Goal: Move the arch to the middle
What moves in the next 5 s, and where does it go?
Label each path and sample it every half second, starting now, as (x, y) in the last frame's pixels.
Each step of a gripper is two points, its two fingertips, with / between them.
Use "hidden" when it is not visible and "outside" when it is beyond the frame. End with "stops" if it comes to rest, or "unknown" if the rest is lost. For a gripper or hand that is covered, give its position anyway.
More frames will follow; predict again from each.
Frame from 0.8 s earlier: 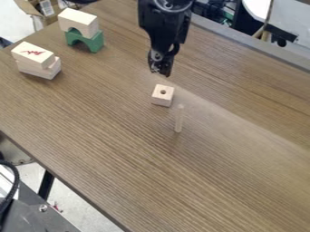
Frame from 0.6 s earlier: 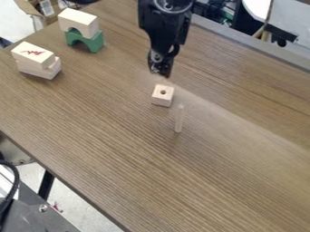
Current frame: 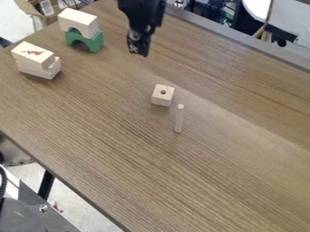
black robot gripper: (139, 54)/(147, 37) (120, 35)/(130, 18) (107, 27)/(118, 11) (95, 20)/(106, 4) (88, 16)/(101, 2) (82, 13)/(95, 0) (76, 15)/(89, 1) (70, 17)/(84, 3) (69, 24)/(82, 9) (69, 30)/(80, 17) (70, 24)/(79, 13)

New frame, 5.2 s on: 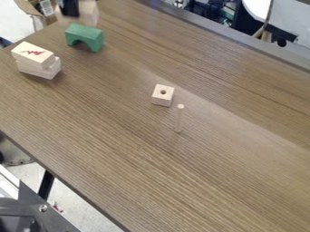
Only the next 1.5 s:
natural wooden arch block: (77, 13) (108, 8) (130, 35) (134, 49)
black robot gripper: (71, 16)/(79, 5) (100, 8)/(109, 4) (124, 38)/(131, 27) (127, 53)/(135, 41)

